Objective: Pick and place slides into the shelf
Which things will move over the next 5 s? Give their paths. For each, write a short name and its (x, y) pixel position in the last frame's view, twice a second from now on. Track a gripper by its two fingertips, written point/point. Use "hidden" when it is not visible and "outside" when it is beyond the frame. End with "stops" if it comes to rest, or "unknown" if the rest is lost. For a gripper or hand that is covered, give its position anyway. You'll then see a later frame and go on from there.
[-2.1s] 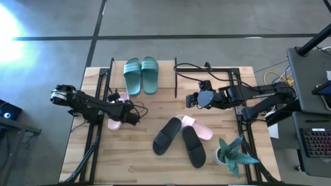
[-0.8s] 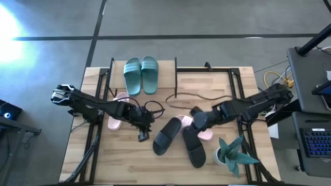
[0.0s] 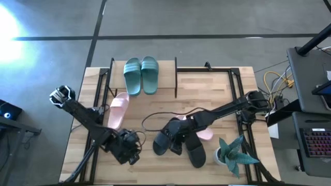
black slide: (167, 136) (167, 136) (166, 128) (165, 119) (164, 114) (152, 118) (152, 119) (153, 119) (158, 119) (160, 118) (160, 118)
robot's left gripper: (138, 147)/(140, 150) (133, 149)/(135, 152) (133, 147)/(135, 151) (132, 148)/(134, 151) (121, 139)/(124, 141) (122, 140)/(125, 141) (128, 132)/(131, 133) (136, 118)/(139, 119) (149, 110)/(152, 112) (148, 117)/(150, 119) (144, 132)/(145, 135)
robot's right gripper: (168, 148)/(169, 145) (166, 143)/(167, 139) (164, 142)/(165, 140) (158, 133)/(158, 133) (160, 111)/(160, 112) (149, 114)/(152, 115) (153, 123)/(155, 117) (164, 116)/(165, 112) (167, 120)/(168, 116) (180, 132)/(180, 129) (197, 149)/(196, 145)

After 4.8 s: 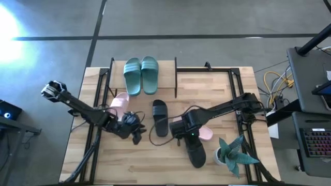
black slide: (194, 147) (194, 147) (195, 149) (177, 142) (155, 131) (148, 132) (155, 146) (155, 147) (155, 147) (153, 145) (147, 140)
robot's left gripper: (145, 127)/(147, 130) (144, 134)/(145, 137) (145, 135)/(146, 138) (137, 136)/(138, 138) (136, 139)/(137, 140) (132, 137)/(133, 138) (132, 135)/(133, 135) (143, 153)/(144, 154) (153, 171)/(153, 172) (145, 152)/(146, 153) (138, 146)/(139, 147)
robot's right gripper: (191, 144)/(191, 140) (197, 155)/(195, 148) (194, 158)/(194, 158) (164, 126)/(164, 126) (148, 122)/(149, 122) (142, 140)/(143, 140) (145, 133)/(148, 130) (164, 128)/(164, 123) (160, 132)/(160, 129) (162, 144)/(163, 141) (154, 135)/(154, 133)

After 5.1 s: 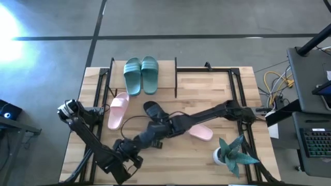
black slide: (159, 117) (159, 117) (159, 117) (159, 117) (159, 117) (161, 115) (163, 116) (164, 117) (164, 117) (164, 117) (167, 116)
black slide: (146, 138) (148, 141) (150, 143) (152, 145) (149, 142) (151, 141) (148, 138) (145, 135) (145, 135) (147, 128) (151, 122)
robot's left gripper: (140, 149)/(140, 149) (138, 144)/(139, 144) (140, 135)/(141, 135) (144, 157)/(145, 158) (142, 139)/(143, 139) (146, 154)/(147, 154) (152, 157)/(153, 157) (156, 145)/(156, 146) (145, 153)/(145, 153) (141, 139)/(142, 140) (144, 123)/(145, 124)
robot's right gripper: (153, 133)/(153, 130) (153, 141)/(154, 138) (147, 151)/(147, 149) (151, 128)/(151, 126) (158, 138)/(158, 136) (166, 117)/(166, 115) (174, 121)/(174, 120) (165, 130)/(165, 129) (167, 125)/(168, 124) (172, 115)/(173, 114) (174, 116)/(174, 115)

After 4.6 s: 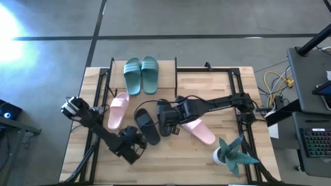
black slide: (147, 127) (152, 121) (156, 117) stops
pink slide: (197, 129) (197, 129) (197, 129) (197, 129) (197, 129) (196, 127) (180, 132) (143, 127) (139, 120) (139, 114) (139, 114)
robot's left gripper: (142, 135)/(143, 135) (145, 121)/(146, 122) (146, 125)/(146, 125) (144, 133)/(144, 134) (142, 138)/(143, 139) (141, 140)/(142, 140) (133, 131)/(133, 131) (117, 125)/(117, 125) (111, 129)/(111, 129) (116, 125)/(117, 126) (129, 133)/(130, 135)
robot's right gripper: (172, 115)/(173, 115) (175, 116)/(175, 115) (190, 118)/(190, 117) (202, 125)/(203, 123) (201, 131)/(200, 123) (192, 123)/(191, 119) (184, 121)/(184, 121) (145, 116)/(145, 116) (141, 109)/(141, 109) (136, 110)/(139, 103) (150, 117)/(152, 108)

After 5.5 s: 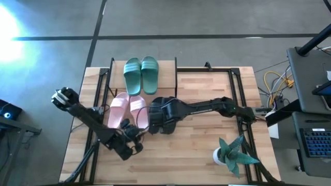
black slide: (170, 115) (170, 115) (171, 115) (171, 115) (171, 115) (168, 113) (164, 111) (162, 110) stops
black slide: (156, 115) (156, 115) (156, 115) (156, 115) (156, 115) (153, 113) (150, 111) (148, 111) stops
pink slide: (139, 114) (140, 114) (139, 113) (139, 111) (138, 109) (137, 108) (136, 108) (133, 108) stops
robot's left gripper: (145, 130)/(146, 133) (131, 122)/(133, 124) (144, 130)/(145, 132) (140, 132)/(141, 134) (139, 141)/(140, 143) (139, 140)/(141, 142) (139, 138)/(140, 140) (139, 138)/(140, 140) (119, 132)/(121, 134) (113, 139)/(115, 140) (113, 129)/(115, 130)
robot's right gripper: (163, 120)/(164, 112) (170, 116)/(172, 108) (184, 126)/(185, 119) (185, 127)/(186, 121) (176, 130)/(177, 127) (172, 116)/(172, 115) (178, 110)/(179, 109) (172, 105)/(172, 104) (179, 124)/(179, 123) (173, 125)/(174, 124) (173, 124)/(173, 123)

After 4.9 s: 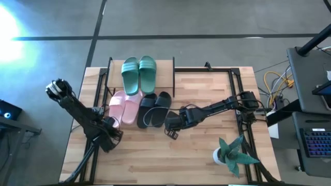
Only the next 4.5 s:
black slide: (161, 110) (162, 110) (162, 110) (162, 110) (164, 106) (164, 100) (164, 97) (165, 95) stops
black slide: (146, 111) (147, 110) (147, 110) (147, 110) (149, 109) (149, 108) (149, 108) (149, 108) (150, 105) (151, 99)
pink slide: (132, 107) (132, 105) (132, 105) (132, 105) (132, 105) (132, 105) (133, 102) (134, 100) stops
pink slide: (117, 109) (117, 105) (118, 105) (118, 105) (118, 105) (118, 105) (119, 102) stops
robot's left gripper: (113, 130)/(115, 131) (114, 126)/(116, 127) (121, 123)/(123, 124) (126, 125)/(127, 126) (126, 124)/(128, 124) (127, 125)/(128, 126) (127, 122)/(129, 122) (134, 121)/(136, 122) (138, 134)/(138, 136) (135, 132)/(135, 134)
robot's right gripper: (173, 124)/(173, 123) (171, 124)/(172, 123) (161, 131)/(161, 130) (156, 134)/(157, 134) (163, 123)/(164, 123) (165, 114)/(166, 114) (157, 125)/(158, 124) (148, 130)/(149, 129) (141, 131)/(141, 131) (149, 115)/(150, 115)

